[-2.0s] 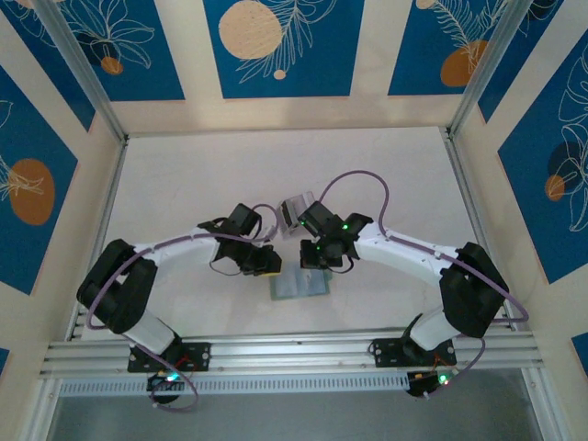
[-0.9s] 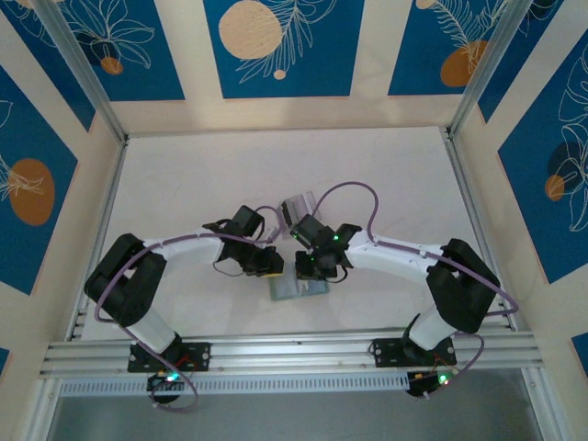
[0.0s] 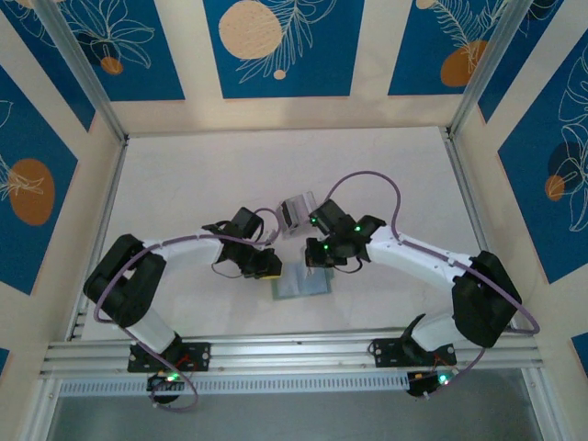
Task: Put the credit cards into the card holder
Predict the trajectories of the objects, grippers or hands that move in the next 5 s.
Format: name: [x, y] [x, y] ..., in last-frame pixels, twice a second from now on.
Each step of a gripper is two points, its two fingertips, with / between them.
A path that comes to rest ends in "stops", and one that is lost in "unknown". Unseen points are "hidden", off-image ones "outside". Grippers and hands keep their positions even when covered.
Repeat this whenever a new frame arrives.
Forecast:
white patterned credit card: [308, 264] [300, 274] [301, 276] [302, 278] [298, 279] [291, 281] stops
robot's right gripper: [310, 261]/[310, 261] [303, 269]/[303, 269] [305, 271]/[305, 271] [301, 275]/[302, 275] [298, 274]/[298, 274] [292, 277]/[293, 277] [289, 280]/[294, 281] [290, 280]/[300, 282] [289, 285]/[297, 285] [283, 284]/[295, 285] [287, 284]/[303, 284]

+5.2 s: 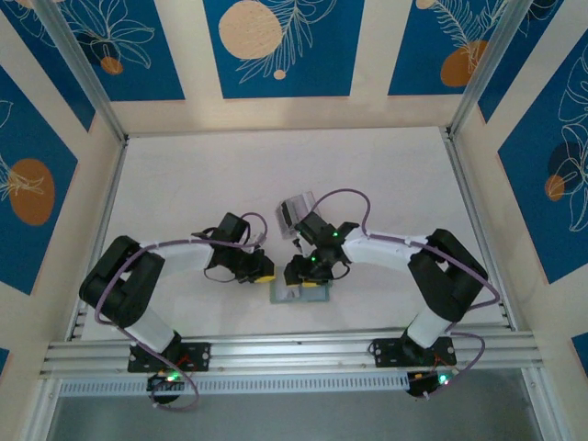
robot's right gripper: [289, 284]/[303, 284] [308, 292]/[310, 292] [312, 277]/[320, 277] [312, 266]/[322, 264] [312, 271]/[320, 268] [309, 272]/[310, 272] [291, 273]/[292, 273] [271, 273]/[277, 273] [300, 258]/[311, 258] [309, 263]/[321, 261] [309, 268]/[320, 264]

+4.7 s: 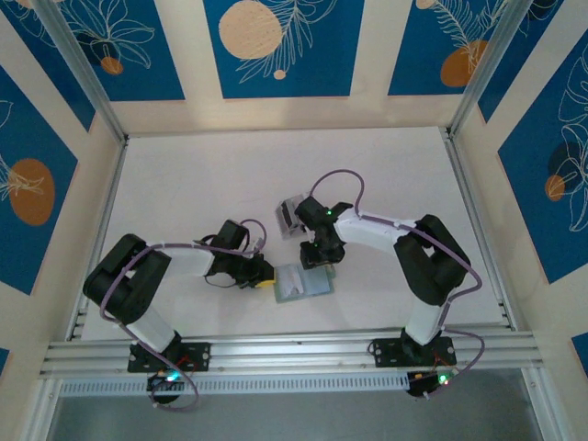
robot's left gripper: [275, 283]/[277, 281] [275, 283]/[277, 281] [275, 283]/[277, 282] [275, 283]/[277, 282] [277, 283]/[279, 282] [273, 284]/[276, 282] [265, 286]/[269, 284] [254, 282]/[259, 279] [256, 279]/[261, 276] [257, 275]/[263, 272] [274, 241]/[280, 237]
robot's right gripper: [309, 266]/[321, 263] [310, 268]/[318, 266] [311, 269]/[312, 269] [295, 269]/[296, 268] [278, 273]/[288, 273] [275, 274]/[289, 275] [259, 267]/[272, 267] [271, 258]/[280, 258] [284, 285]/[284, 285] [284, 262]/[293, 262] [311, 199]/[324, 200]

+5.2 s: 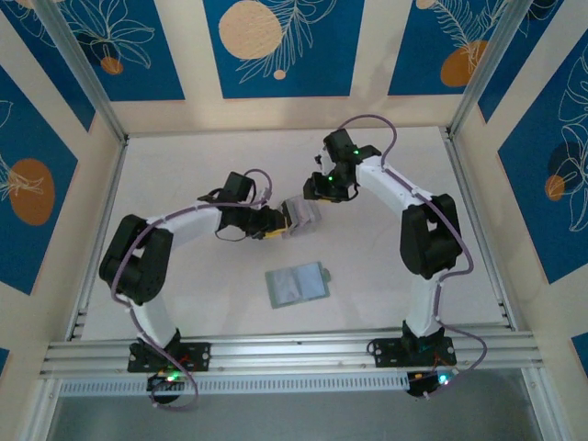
white patterned credit card: [307, 207] [307, 208] [307, 208] [308, 207] [309, 205] [310, 203] [312, 200] [314, 195] [320, 189] [318, 229] [313, 257]
robot's left gripper: [280, 231]/[286, 228] [284, 231]/[290, 228] [284, 232]/[290, 228] [285, 232]/[291, 229] [286, 232]/[292, 229] [286, 232]/[292, 229] [286, 232]/[292, 229] [285, 231]/[291, 228] [269, 229]/[275, 226] [263, 271]/[271, 269] [273, 286]/[281, 285]
robot's right gripper: [307, 198]/[319, 199] [300, 206]/[311, 207] [301, 207]/[309, 208] [301, 207]/[309, 208] [301, 204]/[308, 205] [304, 203]/[307, 203] [313, 202]/[314, 202] [318, 196]/[319, 196] [324, 185]/[325, 185] [325, 227]/[326, 227] [323, 259]/[323, 259]

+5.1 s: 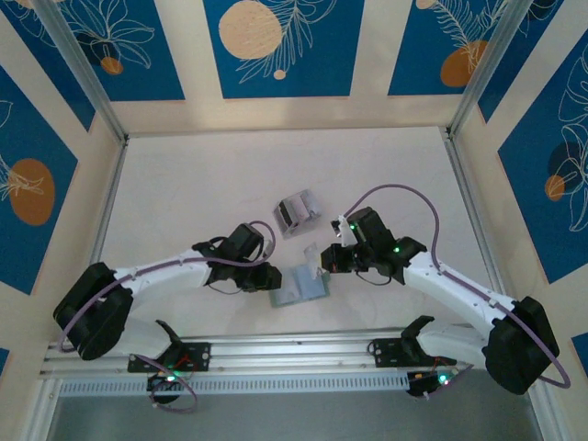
white patterned credit card: [312, 261] [307, 270] [306, 274] [304, 279] [301, 283] [298, 284] [296, 282] [294, 282] [289, 284] [287, 285] [282, 288]
robot's left gripper: [273, 287]/[280, 286] [274, 286]/[281, 285] [284, 282]/[290, 281] [280, 284]/[285, 284] [280, 284]/[285, 284] [280, 284]/[285, 284] [280, 284]/[285, 284] [278, 285]/[283, 284] [270, 276]/[273, 275] [257, 296]/[258, 296] [262, 296]/[263, 296]
robot's right gripper: [321, 261]/[322, 261] [315, 269]/[315, 270] [313, 271]/[313, 271] [311, 278]/[311, 278] [307, 283]/[307, 283] [305, 284]/[305, 284] [302, 280]/[302, 280] [299, 282]/[299, 282] [294, 282]/[295, 283] [292, 283]/[292, 283] [286, 287]/[287, 287]

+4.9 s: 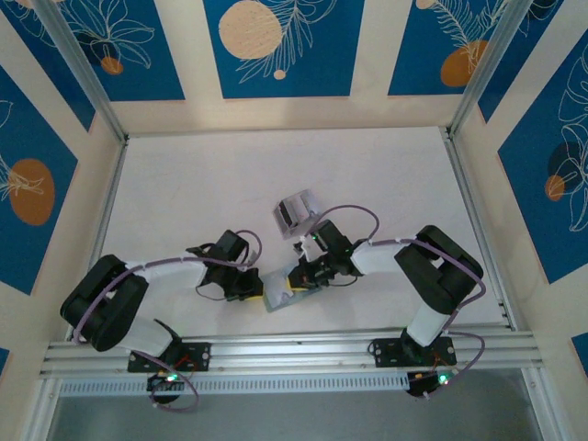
green card holder with clear sleeves: [291, 285] [292, 285] [298, 284] [301, 282] [302, 282] [305, 282] stops
white patterned credit card: [278, 289] [279, 289] [285, 288] [288, 285] [289, 285] [292, 285] stops
white patterned credit card: [282, 288] [280, 289] [286, 287] [289, 284] stops
robot's left gripper: [262, 296]/[263, 296] [262, 296]/[263, 296] [268, 292]/[270, 292] [272, 289]/[274, 289] [273, 289]/[274, 289] [276, 288]/[278, 288] [279, 287]/[281, 287] [278, 286]/[280, 285] [258, 276]/[264, 274] [272, 239]/[278, 237] [284, 223]/[289, 219]
robot's right gripper: [288, 287]/[288, 287] [282, 290]/[286, 290] [290, 278]/[304, 277] [305, 268]/[316, 265] [306, 271]/[312, 268] [311, 269]/[312, 269] [289, 276]/[295, 274] [276, 278]/[291, 278] [290, 231]/[301, 231] [310, 199]/[323, 200] [306, 196]/[318, 199]

